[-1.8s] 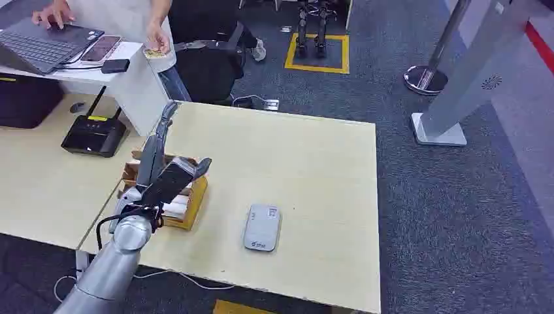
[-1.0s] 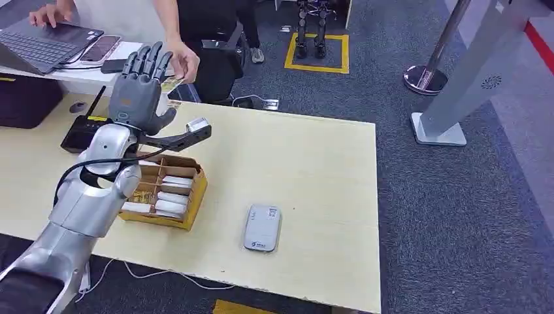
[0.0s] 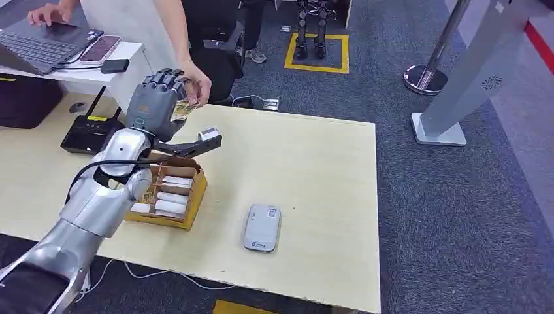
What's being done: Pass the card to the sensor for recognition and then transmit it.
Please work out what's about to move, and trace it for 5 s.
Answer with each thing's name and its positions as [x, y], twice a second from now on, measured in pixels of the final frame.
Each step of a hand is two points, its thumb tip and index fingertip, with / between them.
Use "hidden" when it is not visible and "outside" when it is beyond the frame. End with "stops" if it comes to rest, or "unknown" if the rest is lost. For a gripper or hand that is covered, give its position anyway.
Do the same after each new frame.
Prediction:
yellow printed card: [183, 110] [182, 108] [197, 125] [212, 143] [232, 170] [251, 194] [260, 211] [262, 218] [256, 210] [217, 149] [186, 101]
robot hand: [184, 118]/[189, 81] [186, 109]/[185, 99] [203, 128]/[203, 118] [219, 146]/[220, 137] [239, 172]/[239, 165] [254, 196]/[255, 188] [263, 214]/[264, 205] [264, 222]/[266, 213] [257, 214]/[259, 205] [218, 152]/[218, 144] [187, 105]/[187, 96]
human hand on the left: [67, 19]/[48, 27] [67, 19]/[48, 27] [64, 15]/[48, 23] [62, 11]/[47, 19] [61, 16]/[45, 24] [61, 16]/[44, 24] [62, 16]/[45, 24] [63, 17]/[46, 24] [63, 17]/[47, 24] [60, 18]/[44, 24] [54, 19]/[38, 24]
human hand on the right: [192, 101]/[198, 106] [192, 104]/[197, 113] [167, 70]/[170, 77] [142, 36]/[143, 42] [134, 43]/[139, 56] [132, 48]/[135, 64] [123, 42]/[129, 54] [114, 39]/[121, 49] [110, 40]/[114, 51] [129, 36]/[133, 49] [165, 54]/[172, 66]

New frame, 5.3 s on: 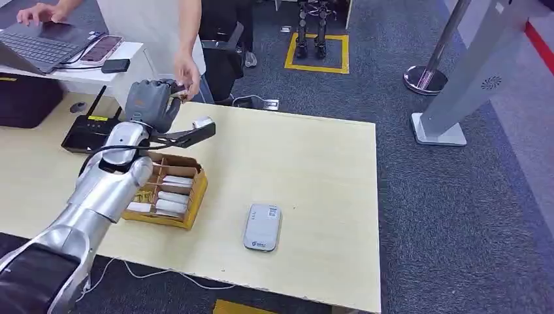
yellow printed card: [177, 94] [171, 88] [176, 90] [175, 105] [171, 108] stops
robot hand: [177, 99]/[179, 88] [171, 95]/[172, 83] [183, 101]/[176, 71] [186, 109]/[177, 57] [201, 154]/[214, 101] [200, 182]/[212, 127] [192, 203]/[204, 149] [186, 214]/[200, 161] [180, 219]/[193, 167] [174, 225]/[187, 173] [174, 230]/[190, 179]
human hand on the right: [180, 88]/[187, 97] [180, 85]/[180, 94] [186, 85]/[186, 93] [186, 98]/[187, 105] [177, 101]/[181, 106] [173, 102]/[176, 109] [167, 104]/[171, 111] [166, 105]/[170, 111] [168, 105]/[173, 112] stops

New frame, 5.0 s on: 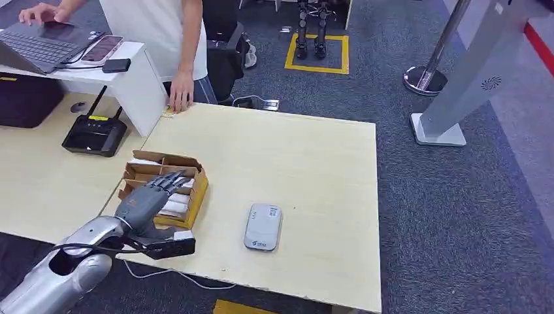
robot hand: [174, 230]/[190, 179] [171, 241]/[189, 190] [158, 238]/[170, 189] [156, 235]/[168, 187] [162, 232]/[175, 183] [174, 226]/[182, 183] [185, 220]/[189, 196] [193, 228]/[206, 180] [198, 230]/[211, 180] [193, 227]/[200, 175] [184, 217]/[187, 165]

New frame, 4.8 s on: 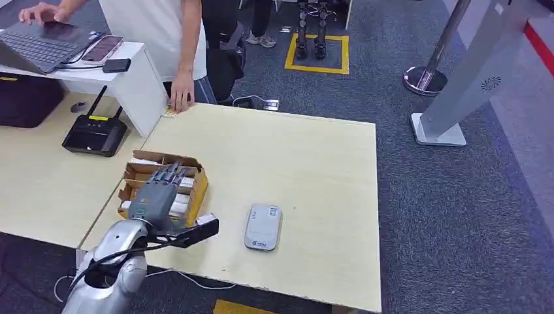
robot hand: [183, 221]/[188, 168] [184, 211]/[187, 160] [196, 217]/[200, 166] [200, 233]/[207, 182] [192, 238]/[201, 187] [182, 233]/[190, 182] [171, 228]/[174, 177] [159, 223]/[158, 173] [161, 220]/[159, 169] [169, 226]/[171, 174] [175, 233]/[179, 184]

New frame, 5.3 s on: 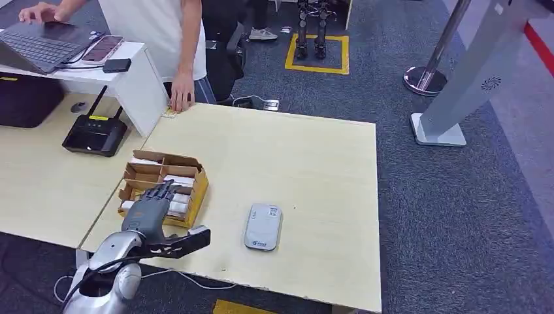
yellow printed card: [141, 197] hidden hidden hidden hidden hidden hidden hidden [167, 209] [165, 197] [156, 169]
robot hand: [175, 236]/[177, 187] [172, 234]/[176, 185] [170, 234]/[175, 185] [166, 235]/[170, 186] [161, 231]/[164, 186] [159, 226]/[160, 184] [163, 224]/[162, 179] [163, 218]/[162, 189] [163, 212]/[163, 199] [159, 199]/[159, 189] [146, 169]/[145, 159]

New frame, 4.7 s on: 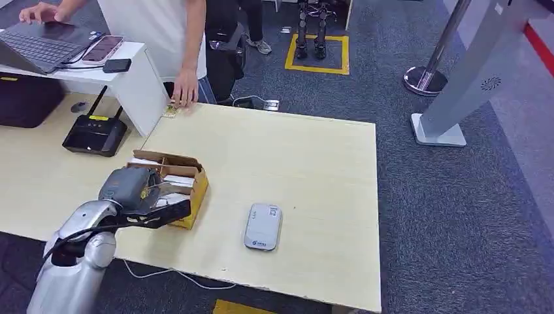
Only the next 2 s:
yellow printed card: [164, 189] [151, 155] [159, 148] [167, 141] [175, 134]
robot hand: [157, 191]/[157, 181] [138, 154]/[138, 144] [149, 148]/[148, 138] [159, 142]/[158, 132] [169, 136]/[168, 127]
human hand on the right: [174, 101]/[182, 108] [167, 106]/[183, 119] [173, 113]/[186, 123] [179, 120]/[189, 128] [184, 127]/[192, 133]

